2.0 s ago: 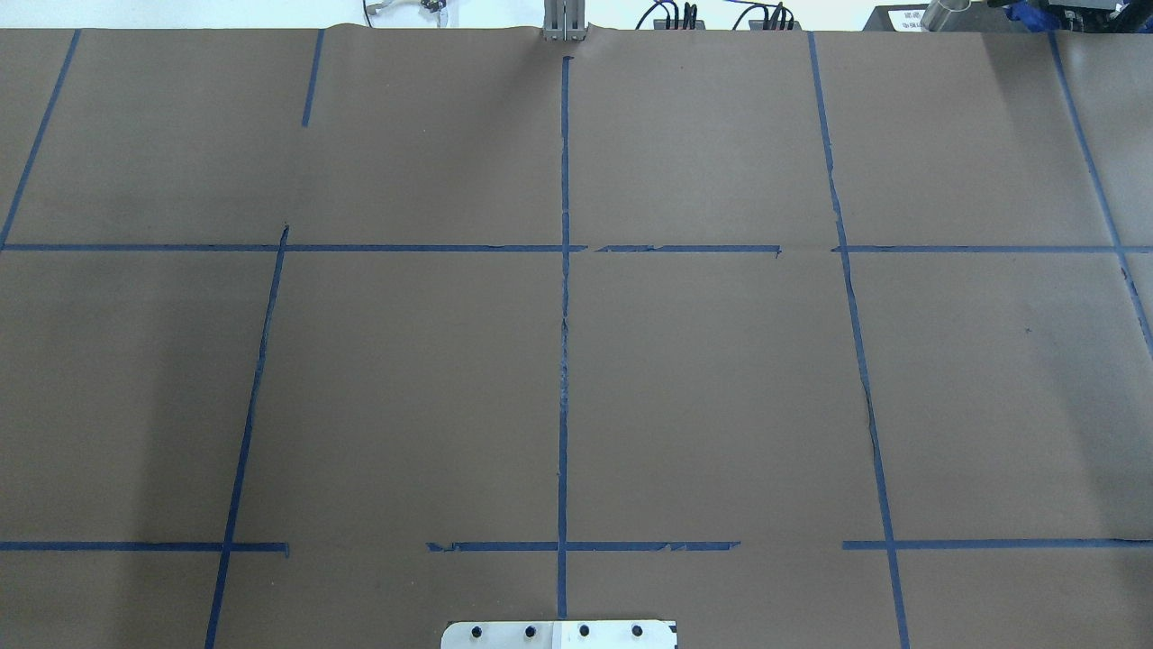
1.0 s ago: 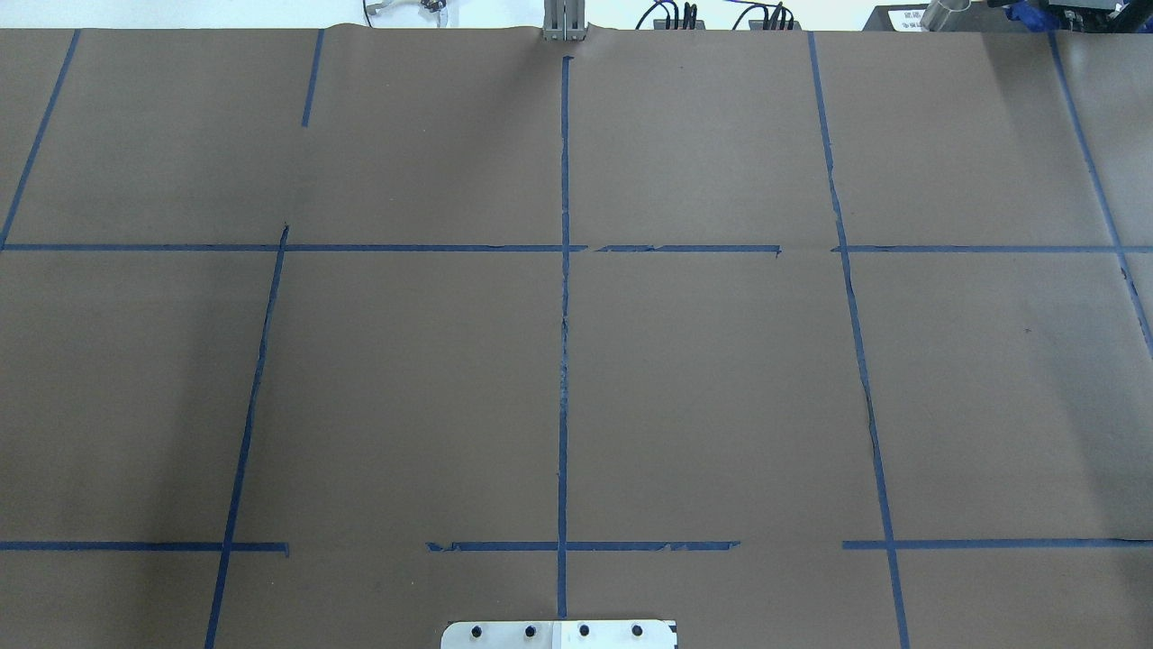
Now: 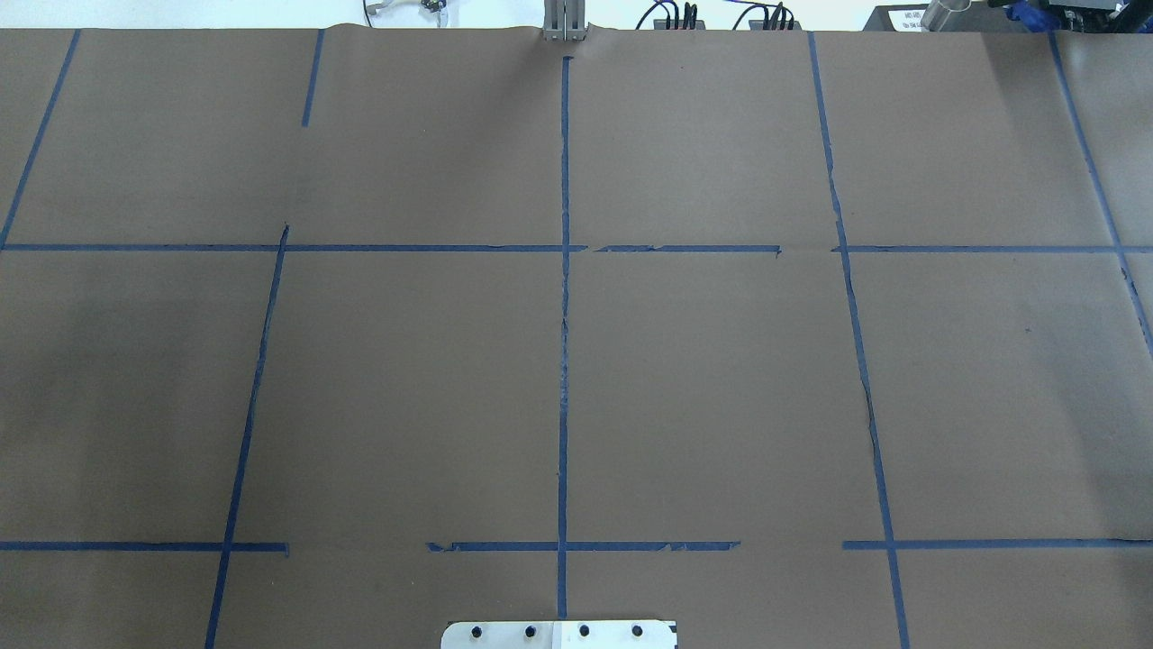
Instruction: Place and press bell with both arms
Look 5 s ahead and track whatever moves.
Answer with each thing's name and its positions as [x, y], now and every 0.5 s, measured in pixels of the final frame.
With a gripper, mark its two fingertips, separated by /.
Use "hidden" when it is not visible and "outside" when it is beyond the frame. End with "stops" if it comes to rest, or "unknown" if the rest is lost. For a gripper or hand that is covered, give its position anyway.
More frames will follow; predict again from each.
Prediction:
light blue bell: hidden hidden hidden hidden hidden hidden [150, 372] [319, 326] [488, 280] [561, 261] [563, 263]
left gripper: outside outside outside outside outside outside [129, 371]/[181, 367] [297, 327]/[346, 319] [465, 284]/[512, 271] [538, 266]/[584, 252] [538, 265]/[587, 250]

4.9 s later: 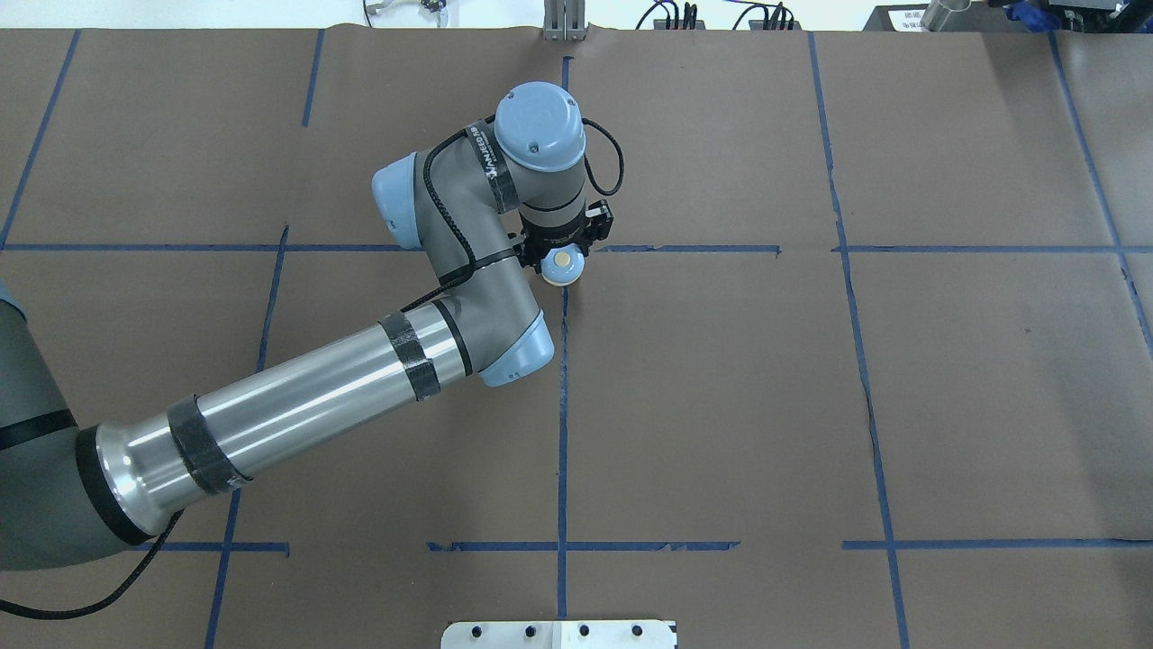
left gripper: [539, 269]/[585, 254] [534, 249]/[594, 230] [483, 241]/[545, 223] [330, 258]/[368, 254] [187, 274]/[204, 283] outside outside outside outside outside outside

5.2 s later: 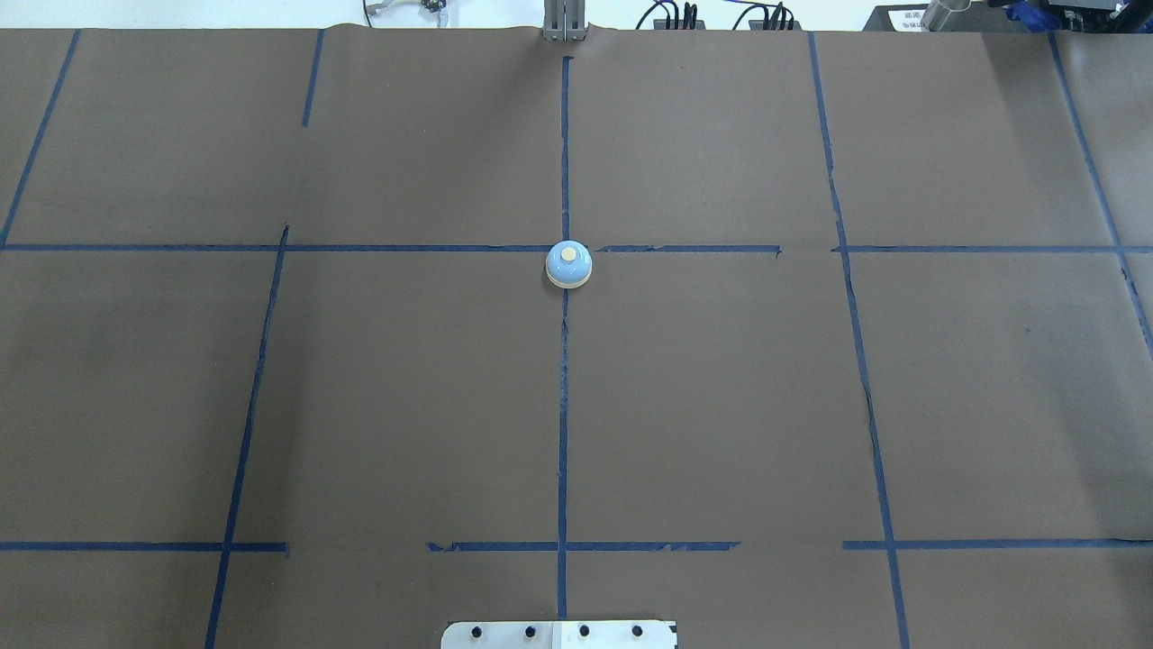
right gripper: outside outside [930, 240]/[937, 247] [665, 258]/[672, 260] [563, 252]/[570, 253] [548, 249]/[555, 249] [552, 246]/[559, 246] [557, 243]/[564, 243] [635, 208]/[670, 208] [758, 191]/[802, 193] [948, 218]/[957, 225]

